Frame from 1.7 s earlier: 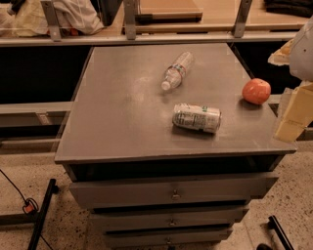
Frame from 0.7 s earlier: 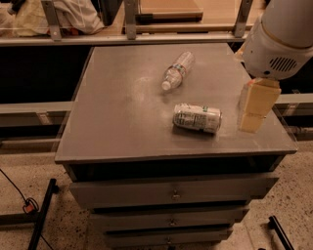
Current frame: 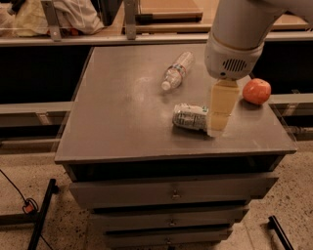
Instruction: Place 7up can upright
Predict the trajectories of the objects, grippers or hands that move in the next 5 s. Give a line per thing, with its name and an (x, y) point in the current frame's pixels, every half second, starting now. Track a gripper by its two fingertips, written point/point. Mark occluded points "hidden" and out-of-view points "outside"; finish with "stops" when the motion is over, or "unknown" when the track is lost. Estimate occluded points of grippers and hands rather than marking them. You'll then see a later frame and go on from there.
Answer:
silver and green 7up can: (197, 118) (197, 118) (197, 118) (197, 118) (197, 118) (197, 118) (197, 118) (197, 118) (198, 113) (196, 103) (193, 84)
robot gripper: (214, 134)/(209, 59) (205, 141)/(203, 69) (199, 143)/(199, 73) (195, 141)/(197, 75) (191, 140)/(196, 77) (182, 138)/(188, 80) (177, 137)/(182, 86) (176, 133)/(181, 97) (178, 125)/(182, 99) (177, 114)/(181, 89) (174, 94)/(178, 70)

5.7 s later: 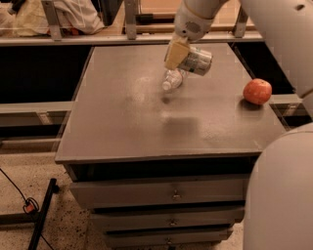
silver and green 7up can: (189, 59) (202, 65) (208, 66) (205, 65) (202, 66) (194, 71) (192, 76) (192, 81) (193, 90) (195, 98) (196, 103)
robot gripper: (169, 67)/(174, 44) (182, 67)/(189, 45) (191, 65)/(197, 45) (189, 62)/(194, 42) (187, 62)/(191, 42) (184, 66)/(189, 47) (183, 71)/(188, 50) (181, 77)/(188, 55) (181, 86)/(188, 64) (184, 95)/(190, 73) (186, 101)/(192, 76)

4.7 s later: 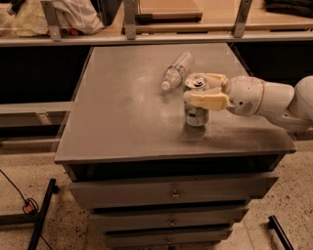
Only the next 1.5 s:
robot gripper: (185, 98)/(191, 76) (186, 103)/(192, 76) (187, 108)/(193, 76) (188, 111)/(194, 76)

